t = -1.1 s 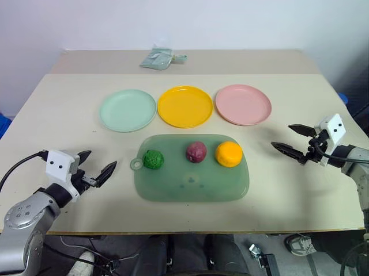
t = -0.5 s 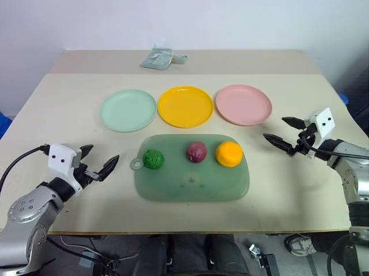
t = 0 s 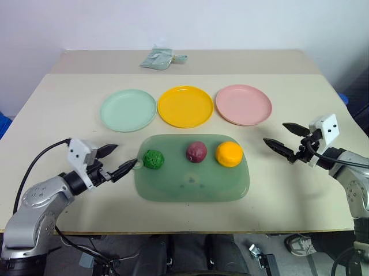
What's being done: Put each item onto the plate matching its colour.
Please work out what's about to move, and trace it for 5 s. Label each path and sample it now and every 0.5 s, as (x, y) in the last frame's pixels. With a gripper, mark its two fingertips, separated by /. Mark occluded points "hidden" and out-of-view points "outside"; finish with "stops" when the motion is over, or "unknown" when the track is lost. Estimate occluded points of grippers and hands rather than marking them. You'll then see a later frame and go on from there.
green textured ball: (153, 159) (153, 158) (146, 142) (120, 111) (114, 118) (114, 118) (113, 118) (110, 119) (114, 118) stops
purple-red fruit: (197, 152) (197, 152) (197, 152) (199, 152) (197, 152) (195, 149) (199, 132) (244, 110) (247, 114) stops
orange fruit: (229, 154) (229, 154) (230, 154) (232, 155) (229, 154) hidden (230, 152) (230, 151) (231, 151) (220, 133) (195, 108)
left gripper: (118, 145)/(138, 159) (146, 147)/(158, 165) (142, 135)/(156, 146) (112, 104)/(129, 108) (107, 112)/(130, 122) (146, 159)/(158, 184) (151, 159)/(165, 184) (154, 153)/(171, 175) (145, 155)/(162, 177) (135, 157)/(153, 176) (115, 144)/(139, 156)
right gripper: (282, 124)/(263, 139) (260, 147)/(249, 171) (256, 150)/(243, 174) (248, 139)/(234, 163) (225, 130)/(211, 155) (199, 137)/(186, 157) (204, 122)/(191, 139) (244, 102)/(234, 117) (240, 123)/(228, 143) (225, 122)/(213, 139) (205, 90)/(188, 104)

